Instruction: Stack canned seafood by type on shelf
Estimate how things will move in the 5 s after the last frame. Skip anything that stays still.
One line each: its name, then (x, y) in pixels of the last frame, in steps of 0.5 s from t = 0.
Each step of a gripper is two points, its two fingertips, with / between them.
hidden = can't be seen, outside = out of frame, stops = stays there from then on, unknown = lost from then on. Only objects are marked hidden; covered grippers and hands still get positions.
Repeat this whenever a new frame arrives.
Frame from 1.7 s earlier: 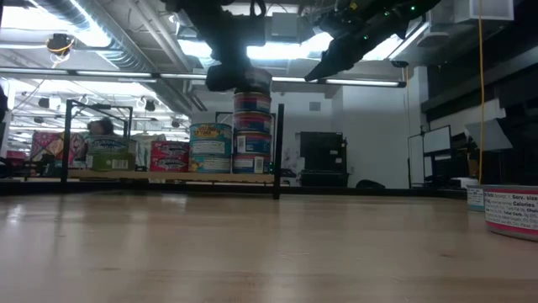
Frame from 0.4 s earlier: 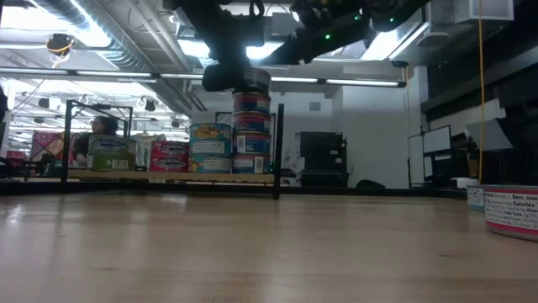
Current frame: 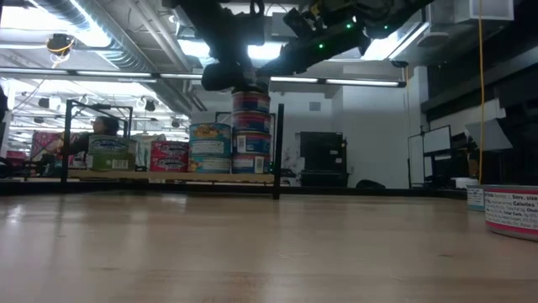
teal tuna can: (493, 199) (493, 199) (493, 199) (493, 199) (493, 199) (493, 199) (493, 199) (492, 199) (486, 199) (476, 199) (466, 199)
robot's left gripper: (252, 72)/(248, 91) (254, 68)/(250, 87) (253, 46)/(251, 66) (259, 35)/(267, 44) (258, 37)/(268, 43) (257, 37)/(269, 42) (257, 38)/(269, 42) (257, 38)/(270, 42) (257, 38)/(270, 42) (257, 38)/(270, 41) (264, 39)/(275, 39)
robot's right gripper: (260, 73)/(263, 71) (260, 73)/(264, 70) (277, 56)/(280, 55) (357, 33)/(348, 41) (462, 29)/(433, 53) (536, 123)/(500, 125) outside/(512, 173) outside/(505, 186) (521, 202)/(500, 192) (503, 197)/(495, 193) (488, 193)/(488, 193)

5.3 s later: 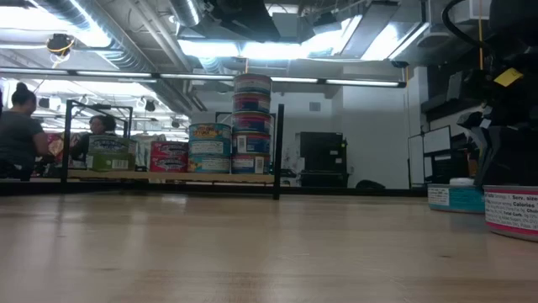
teal tuna can: (460, 199) (450, 195) (425, 186) (405, 172) (388, 157) (378, 147) (379, 146) (357, 134) (301, 107) (245, 79) (221, 87)
robot's left gripper: (265, 41)/(277, 39) (320, 68)/(329, 77) (362, 116)/(362, 141) (374, 120)/(371, 147) (375, 122)/(371, 149) (375, 122)/(369, 150) (374, 129)/(370, 144) (373, 118)/(371, 134) (334, 90)/(335, 106) (256, 59)/(256, 75) (209, 82)/(207, 96)
robot's right gripper: (485, 192)/(485, 192) (469, 183)/(469, 183) (435, 163)/(435, 163) (406, 152)/(406, 152) (388, 130)/(388, 130) (382, 118)/(382, 118) (382, 118)/(382, 118) (388, 107)/(382, 118) (397, 63)/(386, 76) (407, 37)/(395, 53) (410, 46)/(398, 60)

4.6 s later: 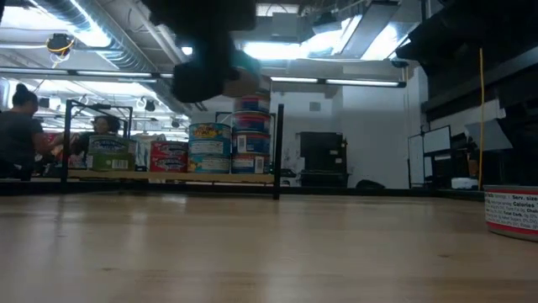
teal tuna can: (234, 74) (218, 91) (202, 107) (207, 112) stops
robot's left gripper: (243, 61)/(243, 77) (208, 86)/(206, 99) (202, 103)/(201, 114) (216, 105)/(213, 117) (216, 110)/(213, 121) (216, 110)/(214, 121) (216, 112)/(213, 123) (215, 112)/(213, 123) (216, 113)/(214, 128) (217, 107)/(213, 125) (216, 106)/(213, 122)
robot's right gripper: (408, 40)/(396, 55) (410, 47)/(398, 61) (410, 47)/(398, 62) (410, 48)/(398, 62) (410, 48)/(398, 62) (410, 48)/(399, 62) (410, 48)/(399, 62) (411, 48)/(399, 62) (411, 48)/(399, 62) (411, 49)/(399, 63) (414, 55)/(401, 68)

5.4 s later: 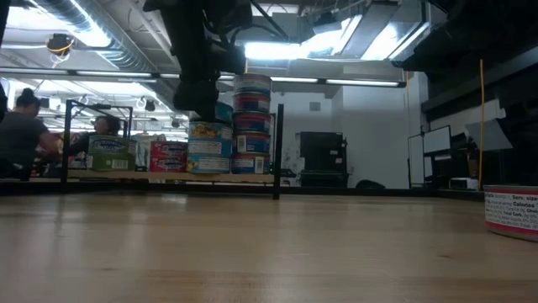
red seafood can: (528, 213) (528, 213) (528, 213) (528, 213) (528, 213) (528, 213) (528, 213) (530, 213) (517, 211) (475, 203) (434, 195)
robot's left gripper: (215, 109)/(213, 124) (213, 102)/(212, 115) (212, 101)/(211, 112) (215, 91)/(214, 102) (240, 71)/(249, 64) (278, 92)/(295, 80) (278, 127)/(295, 121) (277, 126)/(295, 120) (287, 119)/(307, 110) (301, 107)/(326, 89) (303, 119)/(333, 89)
robot's right gripper: (414, 55)/(401, 68) (414, 55)/(402, 68) (414, 55)/(402, 68) (415, 57)/(402, 70) (428, 54)/(412, 69) (501, 125)/(481, 143) outside/(536, 196) outside outside (508, 192)/(507, 192) (431, 178)/(431, 178)

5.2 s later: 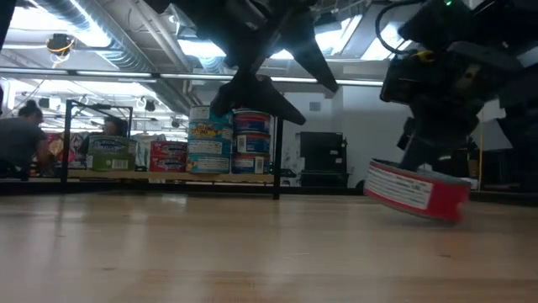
red seafood can: (417, 192) (412, 187) (407, 181) (402, 176) (396, 169) (396, 162) (382, 154) (381, 146) (359, 133) (325, 120) (275, 118)
robot's left gripper: (304, 120)/(334, 89) (316, 109)/(321, 104) (343, 146)/(322, 181) (357, 152)/(336, 191) (358, 138)/(341, 177) (363, 130)/(347, 170) (366, 126)/(349, 167) (363, 132)/(352, 163) (360, 136)/(354, 159) (314, 110)/(312, 132) (269, 111)/(264, 129)
robot's right gripper: (405, 168)/(405, 168) (386, 163)/(386, 163) (388, 161)/(388, 161) (389, 156)/(389, 156) (385, 151)/(385, 151) (383, 150)/(383, 150) (372, 150)/(372, 150) (372, 151)/(372, 151) (370, 146)/(369, 156) (374, 100)/(371, 114) (382, 64)/(379, 80)

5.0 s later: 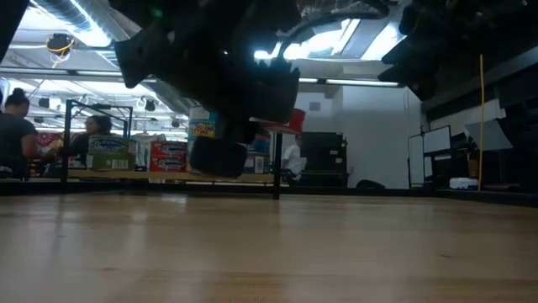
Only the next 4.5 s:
red seafood can: (275, 118) (241, 49) (199, 65) (164, 85) (162, 116) (167, 125) (168, 126) (170, 128) (170, 131) (170, 134)
robot's left gripper: (269, 111)/(264, 129) (238, 53)/(236, 70) (170, 48)/(171, 58) (156, 79)/(157, 89) (160, 108)/(161, 117) (169, 115)/(168, 126) (166, 115)/(165, 129) (170, 115)/(167, 131) (168, 117)/(163, 132) (166, 116)/(162, 130)

